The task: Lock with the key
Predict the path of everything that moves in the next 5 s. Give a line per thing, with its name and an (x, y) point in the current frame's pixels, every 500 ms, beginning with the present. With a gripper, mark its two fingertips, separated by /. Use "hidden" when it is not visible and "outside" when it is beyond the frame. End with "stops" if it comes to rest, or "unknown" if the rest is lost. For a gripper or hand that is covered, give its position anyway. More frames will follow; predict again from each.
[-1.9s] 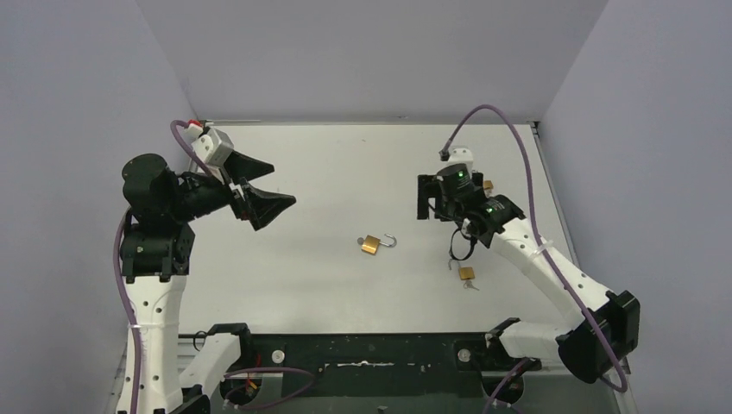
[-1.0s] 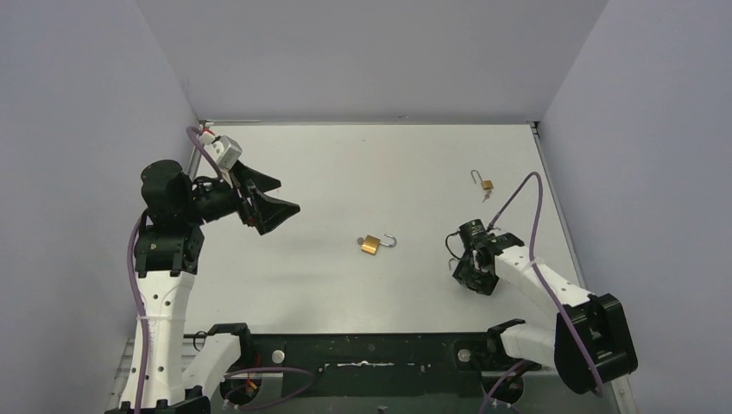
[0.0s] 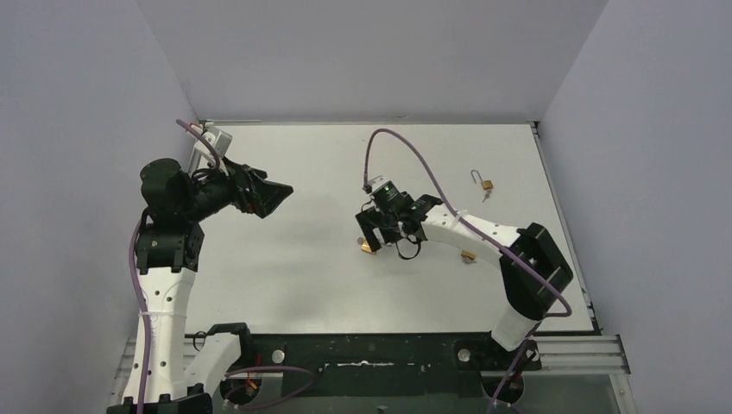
large brass padlock: (376, 244) (376, 244) hidden (373, 245) (357, 226) (357, 227) (359, 230) (363, 227) (357, 212) (354, 199) (354, 188)
small silver key: (363, 241) (363, 241) hidden hidden (341, 212) hidden hidden hidden hidden hidden hidden
robot's left gripper: (268, 173)/(291, 187) (261, 176)/(286, 188) (260, 177)/(285, 188) (263, 187)/(287, 194) (306, 209)/(320, 200) (329, 226)/(347, 214) (348, 228)/(359, 218) (362, 223)/(363, 221) (356, 206)/(357, 205) (350, 183)/(351, 181) (350, 178)/(351, 177)
robot's right gripper: (374, 244)/(402, 229) (360, 253)/(381, 232) (364, 256)/(376, 244) (364, 255)/(374, 247) (344, 226)/(352, 217) (347, 233)/(355, 224) (347, 234)/(356, 226) (351, 234)/(360, 224) (350, 208)/(371, 186) (360, 219)/(375, 196) (362, 219)/(378, 187)

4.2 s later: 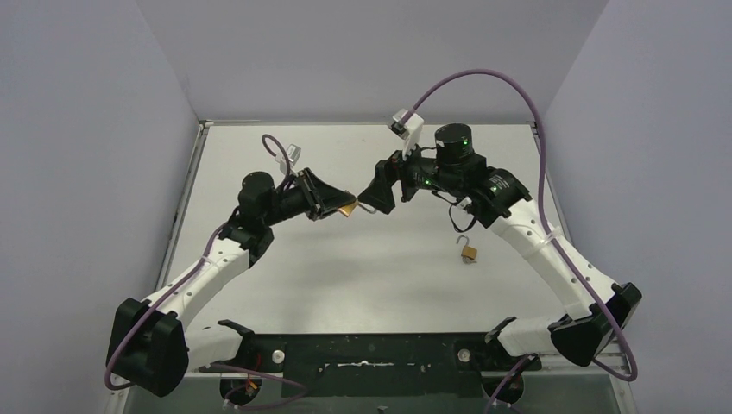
large brass padlock: (355, 207) (354, 195) (353, 185) (353, 186) (352, 186) (349, 181) (345, 177) (341, 167) (337, 154) (336, 148) (335, 143)
robot's left gripper: (353, 199)/(354, 197) (350, 179)/(351, 178) (351, 177)/(351, 176) (351, 177)/(351, 176) (352, 178)/(352, 177) (354, 173)/(354, 173) (346, 166)/(345, 167) (343, 161)/(342, 162) (338, 146)/(337, 146) (335, 137)/(334, 137) (334, 131)/(332, 131)
robot's right gripper: (359, 198)/(379, 176) (361, 221)/(377, 195) (362, 213)/(379, 181) (358, 207)/(369, 182) (359, 193)/(360, 191) (360, 190)/(360, 189) (351, 183)/(351, 183) (349, 177)/(349, 177) (349, 163)/(345, 158) (359, 161)/(353, 155) (357, 166)/(350, 160)

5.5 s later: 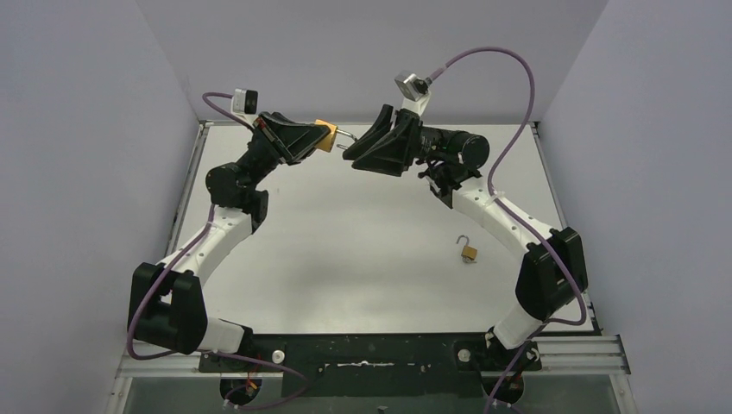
large brass padlock: (332, 137) (328, 135) (329, 135) (331, 137) (327, 139) (328, 139) (327, 139) (325, 138) (321, 134) (319, 131) (317, 129)
robot's left gripper: (331, 127)/(330, 127) (325, 124)/(324, 124) (326, 124)/(324, 124) (328, 126)/(326, 126) (328, 127)/(326, 127) (327, 127)/(325, 127) (327, 127)/(326, 128) (326, 126)/(324, 126) (320, 122)/(318, 123) stops
robot's right gripper: (352, 163)/(344, 156) (365, 178)/(356, 168) (371, 176)/(367, 156) (368, 165)/(357, 142) (361, 165)/(348, 142) (349, 164)/(339, 146) (340, 156)/(337, 151) (339, 151)/(338, 150) (332, 148)/(331, 147) (330, 145)/(330, 144) (328, 142)/(327, 141)

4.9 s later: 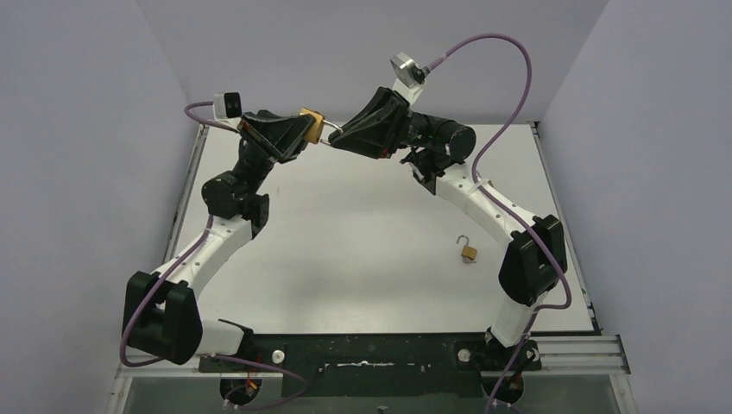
large brass padlock: (318, 129) (314, 129) (309, 129) (306, 129) (301, 127) (299, 126) (293, 125) (291, 129) (291, 132) (289, 132) (301, 144)
robot's left gripper: (319, 116)/(317, 117) (316, 117)/(314, 118) (310, 117)/(308, 118) (307, 119)/(305, 121) (302, 115)/(300, 117) (299, 114)/(297, 115) (295, 112)/(292, 114) (299, 115)/(296, 116) (307, 122)/(303, 123) (307, 122)/(302, 123) (334, 133)/(321, 139)
robot's right gripper: (328, 143)/(327, 141) (326, 140)/(325, 138) (320, 137)/(319, 135) (317, 138)/(315, 137) (307, 134)/(306, 133) (304, 132)/(303, 130) (291, 145)/(289, 143) (293, 148)/(291, 145) (293, 156)/(291, 153) (287, 156)/(284, 153) (303, 164)/(302, 161)

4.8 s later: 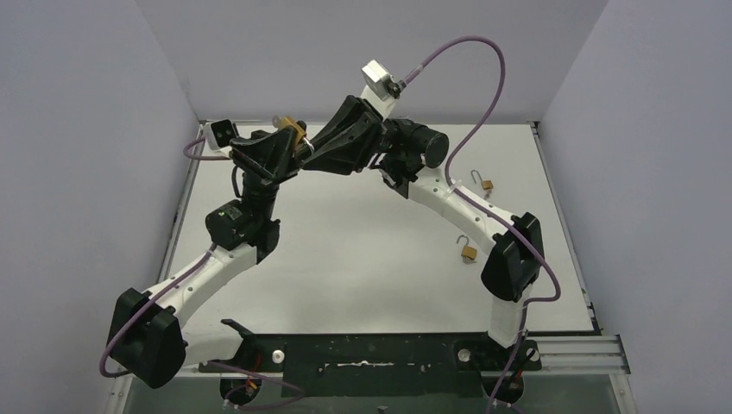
large brass padlock: (295, 136) (312, 158) (348, 164) (366, 167) (366, 171) (366, 175) stops
small silver key: (279, 123) hidden (349, 160) (350, 162) (350, 167) (348, 171) (347, 174) (344, 176) stops
robot's left gripper: (307, 127)/(303, 128) (349, 159)/(340, 167) (336, 169)/(326, 177) (338, 173)/(328, 179) (333, 168)/(325, 173) (346, 165)/(339, 169) (346, 165)/(340, 168) (343, 168)/(336, 172) (344, 170)/(336, 175) (342, 172)/(336, 176) (342, 178)/(342, 178)
robot's right gripper: (294, 163)/(292, 160) (319, 172)/(318, 171) (366, 172)/(365, 171) (377, 173)/(376, 172) (381, 177)/(379, 176) (376, 185)/(374, 184) stops

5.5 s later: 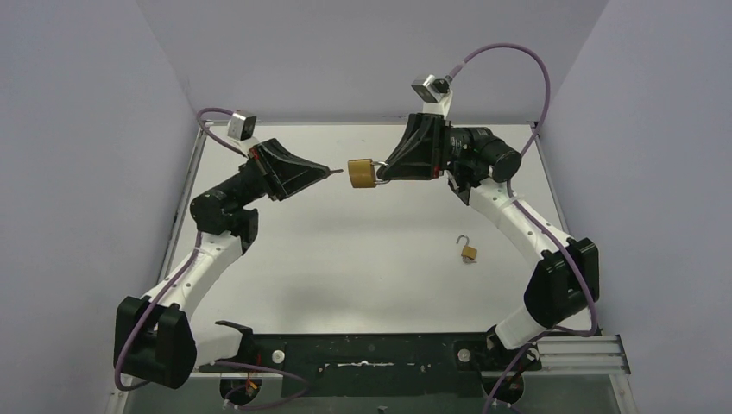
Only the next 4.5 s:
small silver key: (334, 172) (331, 181) (322, 197) (333, 190) (340, 187) stops
robot's left gripper: (329, 170)/(329, 170) (326, 175)/(326, 175) (316, 206)/(316, 206) (333, 179)/(333, 179) (337, 191)/(337, 191) (343, 181)/(343, 181) (344, 178)/(347, 178) (335, 178)/(352, 177) (320, 172)/(340, 170) (297, 182)/(325, 179)
robot's right gripper: (380, 175)/(379, 174) (380, 174)/(379, 174) (354, 187)/(355, 187) (352, 177)/(353, 177) (360, 174)/(361, 174) (360, 173)/(361, 173) (358, 172)/(361, 173) (359, 174)/(370, 178) (371, 142)/(386, 148) (445, 147)/(474, 154)

